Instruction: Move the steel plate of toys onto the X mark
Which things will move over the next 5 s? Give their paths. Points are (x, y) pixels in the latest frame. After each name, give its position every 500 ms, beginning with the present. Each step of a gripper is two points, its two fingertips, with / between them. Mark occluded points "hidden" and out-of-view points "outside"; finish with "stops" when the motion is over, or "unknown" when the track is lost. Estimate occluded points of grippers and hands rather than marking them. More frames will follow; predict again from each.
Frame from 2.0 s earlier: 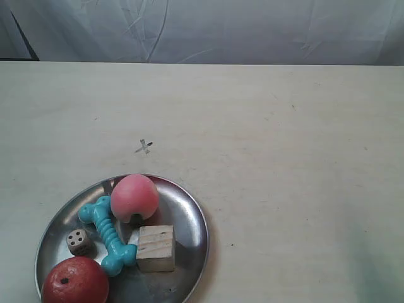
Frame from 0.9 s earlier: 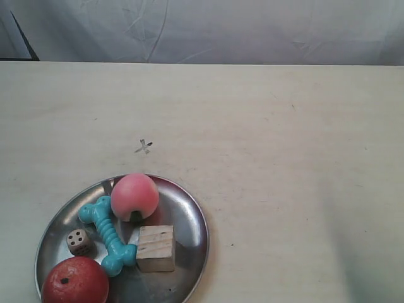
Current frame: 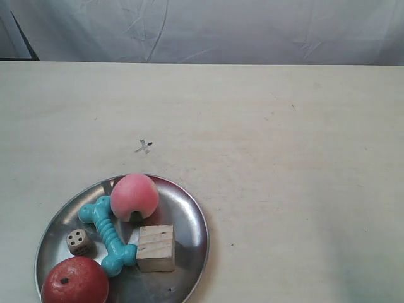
steel plate of toys: (122, 245) (122, 245) (122, 245) (122, 245) (122, 245) (122, 245) (122, 245) (122, 245) (125, 243) (129, 230) (122, 187)
robot's left gripper: outside outside outside (7, 188)/(8, 188) (28, 222)/(29, 222) (16, 234)/(17, 233) (13, 257)/(40, 239) (23, 253)/(49, 234) (42, 251)/(63, 233) (58, 251)/(62, 248) (54, 193)/(57, 191)
robot's right gripper: outside outside (315, 187)/(315, 187) (264, 202)/(264, 202) (259, 208)/(259, 208) (232, 224)/(232, 224) (218, 231)/(246, 230) (213, 233)/(238, 235) (196, 239)/(221, 240) (199, 243)/(206, 244) (185, 193)/(191, 194)

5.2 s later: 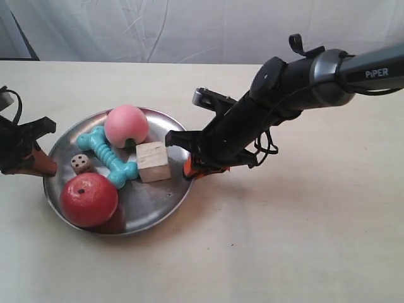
steel plate of toys: (119, 170) (127, 154) (132, 148) (136, 150) stops
robot's left gripper: (54, 171)/(57, 169) (75, 149)/(78, 147) (80, 145)/(84, 143) (79, 144)/(92, 137) (77, 132)/(89, 126) (56, 81)/(56, 81) outside outside outside outside outside
robot's right gripper: (185, 176)/(191, 178) (185, 157)/(190, 158) (187, 158)/(197, 160) (188, 159)/(206, 159) (200, 146)/(219, 144) (236, 111)/(237, 111) (287, 78)/(287, 78) (375, 51)/(376, 51) outside outside outside

